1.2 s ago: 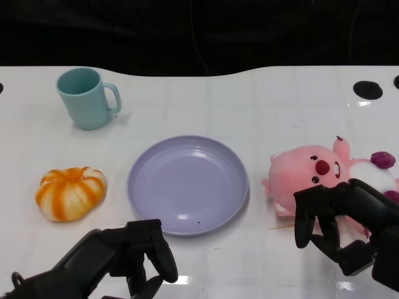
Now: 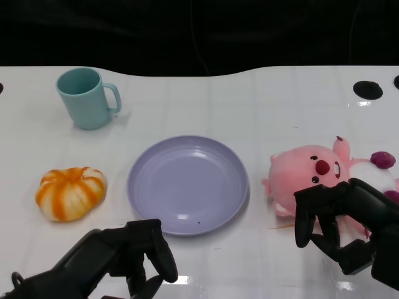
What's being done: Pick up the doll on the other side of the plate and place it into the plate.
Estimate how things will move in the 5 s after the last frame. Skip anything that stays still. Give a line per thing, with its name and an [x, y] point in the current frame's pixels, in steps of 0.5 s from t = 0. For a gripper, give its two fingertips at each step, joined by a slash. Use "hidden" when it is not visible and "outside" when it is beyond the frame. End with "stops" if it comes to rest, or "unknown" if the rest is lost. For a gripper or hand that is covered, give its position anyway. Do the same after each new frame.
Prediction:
pink plush doll: [333, 181] [333, 181] [333, 181] [333, 181] [332, 180] [329, 178] [326, 177] [322, 178] [319, 171] [274, 159] [229, 146]
left gripper: [160, 278]/[173, 281] [162, 278]/[175, 281] [164, 278]/[177, 282] [167, 279]/[180, 283] [170, 281]/[183, 285] [174, 283]/[187, 287] [177, 284]/[190, 289] [177, 284]/[191, 288] [173, 282]/[186, 287] [173, 285]/[187, 290] [174, 288]/[187, 294]
right gripper: [312, 237]/[301, 246] [312, 222]/[294, 189] [312, 208]/[287, 131] [318, 200]/[290, 122] [320, 194]/[292, 127] [314, 191]/[288, 134] [308, 189]/[284, 141] [301, 189]/[279, 148] [295, 189]/[285, 144] [254, 178]/[238, 132] [212, 167]/[191, 120]

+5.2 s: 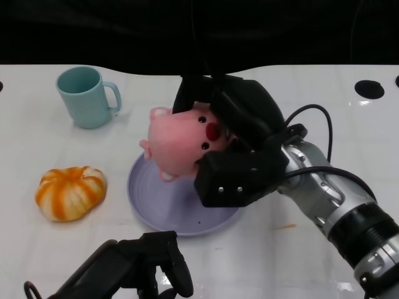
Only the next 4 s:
pink plush doll: [211, 141] [198, 161] [192, 172] [195, 169] stops
left gripper: [174, 290]/[188, 296] [177, 290]/[191, 297] [178, 291]/[192, 297] [176, 290]/[190, 296] [175, 287]/[189, 293] [172, 284]/[185, 290] [163, 285]/[177, 290] [157, 286]/[171, 291] [157, 287]/[170, 293]
right gripper: [196, 163]/[173, 115] [180, 177]/[152, 120] [176, 188]/[142, 122] [201, 195]/[165, 130] [246, 203]/[214, 154] [295, 219]/[267, 199] [312, 230]/[295, 231] [321, 236]/[311, 249] [320, 235]/[311, 247]

